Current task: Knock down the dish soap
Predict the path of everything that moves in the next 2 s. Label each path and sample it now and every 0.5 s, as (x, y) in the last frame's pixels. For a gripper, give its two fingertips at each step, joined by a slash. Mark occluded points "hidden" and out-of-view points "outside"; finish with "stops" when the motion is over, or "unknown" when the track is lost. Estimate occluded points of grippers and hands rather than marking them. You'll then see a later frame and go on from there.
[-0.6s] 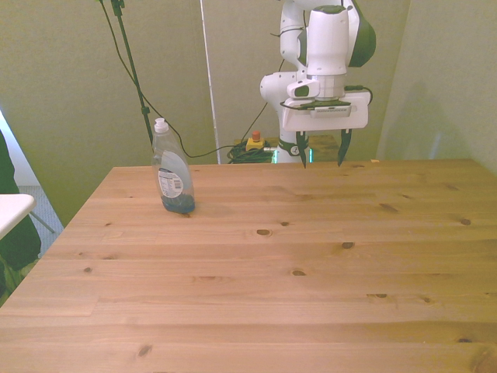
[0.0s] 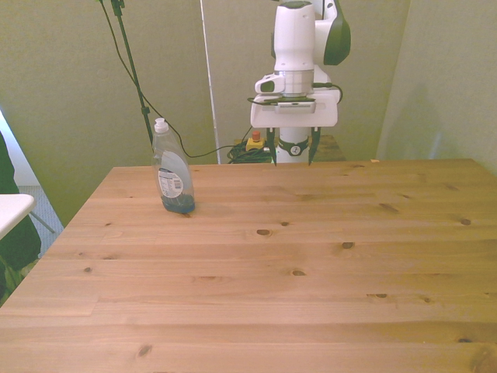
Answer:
clear bottle of blue dish soap: (173, 170) (173, 170) (173, 170) (168, 182) (148, 225)
robot gripper: (276, 166)/(309, 165) (231, 162)/(248, 164) (195, 158)/(200, 159) (174, 161)/(178, 162) (161, 183)/(164, 183)

